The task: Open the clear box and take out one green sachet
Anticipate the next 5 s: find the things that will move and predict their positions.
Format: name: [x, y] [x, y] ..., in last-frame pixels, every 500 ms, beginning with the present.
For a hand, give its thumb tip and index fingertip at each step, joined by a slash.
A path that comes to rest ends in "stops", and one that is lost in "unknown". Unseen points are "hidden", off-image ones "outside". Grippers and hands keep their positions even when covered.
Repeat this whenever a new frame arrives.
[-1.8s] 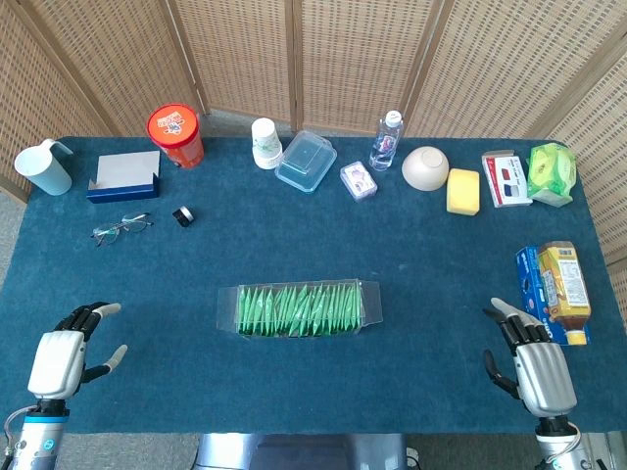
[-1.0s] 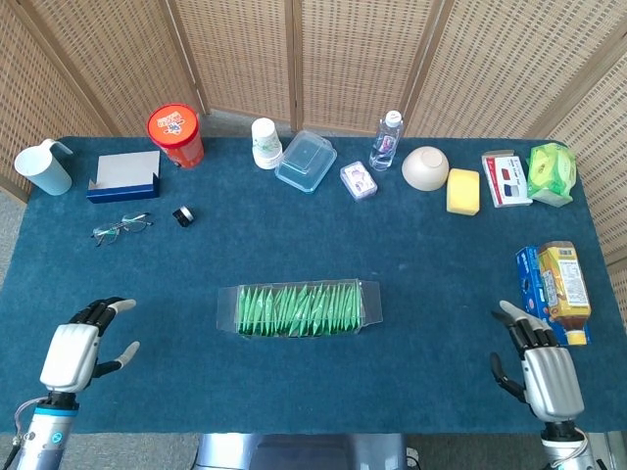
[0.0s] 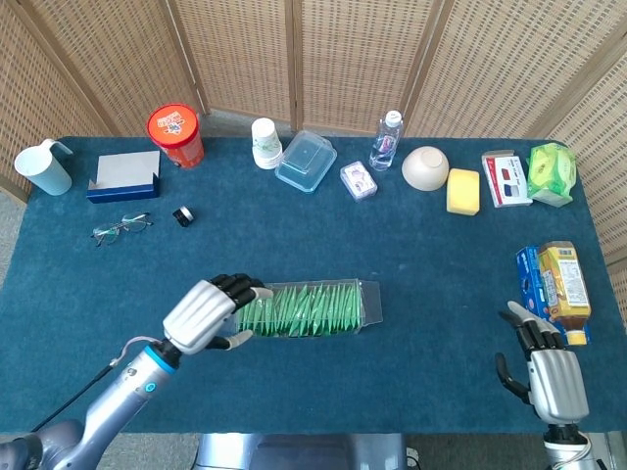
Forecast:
clear plastic sachet box: [299, 308] [299, 308] [299, 308] [298, 303] [298, 300] [295, 302] [296, 295] [306, 287] [307, 275] [300, 268] [298, 266]
green tea sachet: [312, 309] [312, 309] [312, 309] [311, 302] [311, 299] [307, 307] [307, 297] [319, 296] [320, 283] [315, 271] [313, 270]
left robot hand: [251, 332]/[272, 294] [275, 333]/[299, 298] [295, 331]/[318, 297] [296, 303]/[309, 283] [296, 281]/[301, 274] [293, 272]/[298, 269] [293, 262]/[297, 258] [297, 252]/[303, 255] [293, 238]/[300, 239] [274, 221]/[282, 201] [269, 233]/[282, 198]
right robot hand: [499, 354]/[508, 303] [506, 356]/[517, 305] [510, 360]/[521, 308] stops

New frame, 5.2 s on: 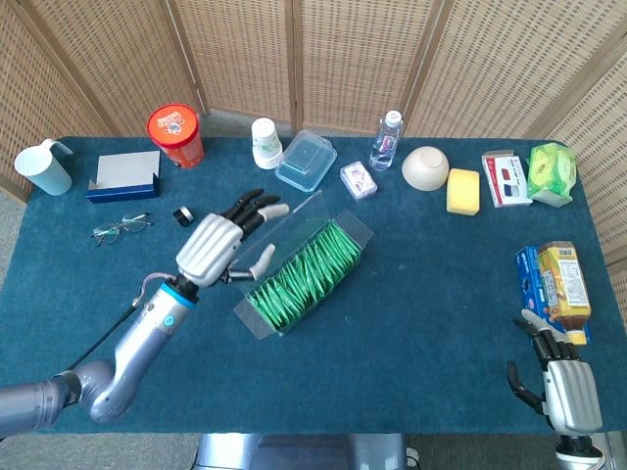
left robot hand: [272, 246]/[288, 209] [293, 314]/[312, 280] [274, 303]/[289, 270] [273, 279]/[282, 252] [275, 272]/[290, 252] [286, 275]/[303, 257] [298, 274]/[313, 257] [306, 267]/[318, 254] [309, 263]/[319, 250] [309, 262]/[322, 246] [312, 259]/[325, 241]
right robot hand: [510, 361]/[522, 311] [513, 362]/[524, 312] [511, 363]/[522, 312] [513, 364]/[525, 313] [516, 365]/[528, 314] [519, 365]/[531, 315] [523, 366]/[536, 316] [526, 368]/[540, 318] [527, 369]/[541, 319] [528, 370]/[542, 320] [531, 371]/[546, 321]

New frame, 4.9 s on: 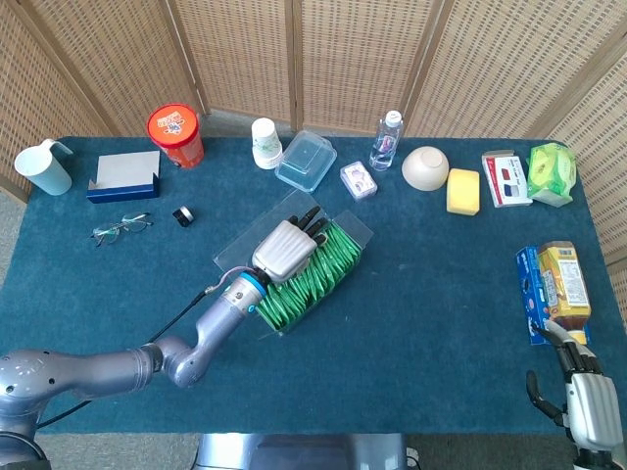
green tea sachet: [313, 270] [313, 270] [315, 270] [315, 268] [310, 255] [293, 238] [238, 217] [214, 215] [206, 254] stops
left robot hand: [312, 259]/[325, 240] [313, 259]/[324, 244] [309, 258]/[317, 251] [305, 258]/[313, 250] [297, 249]/[302, 241] [268, 239]/[270, 229] [213, 221]/[213, 212] [198, 212]/[199, 196] [210, 225]/[215, 186] [168, 271]/[170, 235] [120, 318]/[116, 284]
right robot hand: [531, 371]/[546, 321] [533, 372]/[547, 323] [533, 373]/[548, 323] [530, 371]/[546, 321] [527, 369]/[543, 319] [515, 364]/[528, 314] [507, 362]/[518, 311] [506, 360]/[517, 310] [510, 358]/[522, 307] [504, 347]/[513, 297] [485, 341]/[489, 289]

